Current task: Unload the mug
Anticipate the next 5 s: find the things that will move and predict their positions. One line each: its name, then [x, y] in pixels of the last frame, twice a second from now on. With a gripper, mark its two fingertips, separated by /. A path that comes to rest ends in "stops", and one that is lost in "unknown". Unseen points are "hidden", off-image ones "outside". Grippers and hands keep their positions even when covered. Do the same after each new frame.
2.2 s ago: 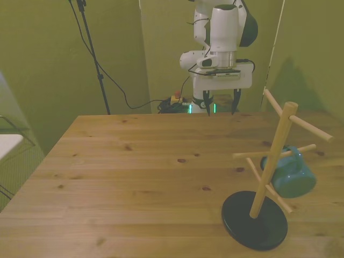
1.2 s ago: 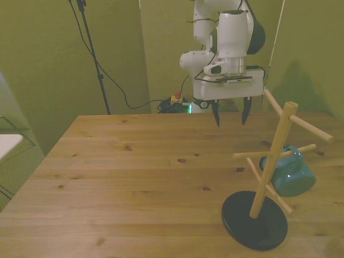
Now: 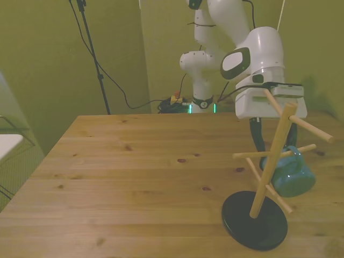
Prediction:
teal mug: [288, 172] [289, 173] [289, 173] [291, 173] [296, 174] [309, 176] [307, 171] [309, 164] [318, 158] [321, 155] [306, 144]
wooden mug tree with black base: [269, 175] [269, 175] [269, 175] [269, 175] [271, 176] [282, 177] stops
gripper: [265, 154]/[291, 153] [288, 162]/[314, 162] [298, 170]/[327, 170] [301, 171]/[326, 171] [306, 171]/[320, 171] [312, 171]/[314, 171] [314, 170]/[314, 170] [320, 162]/[320, 162] [334, 150]/[334, 150] [339, 154]/[339, 154] [319, 139]/[319, 139]

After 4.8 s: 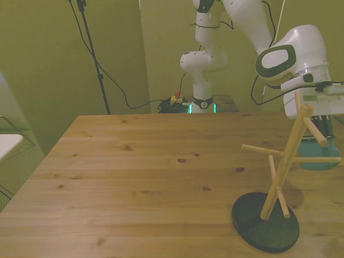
teal mug: [318, 153] [288, 130] [262, 129] [236, 127] [222, 128] [220, 128] [219, 135] stops
gripper: [328, 150]/[328, 150] [302, 127]/[302, 127] [272, 117]/[272, 117] [247, 123]/[247, 123] [233, 126]/[233, 126] [231, 126]/[231, 126] [231, 134]/[231, 134] [231, 135]/[231, 135] [228, 135]/[234, 135] [224, 135]/[239, 134] [220, 134]/[243, 134]

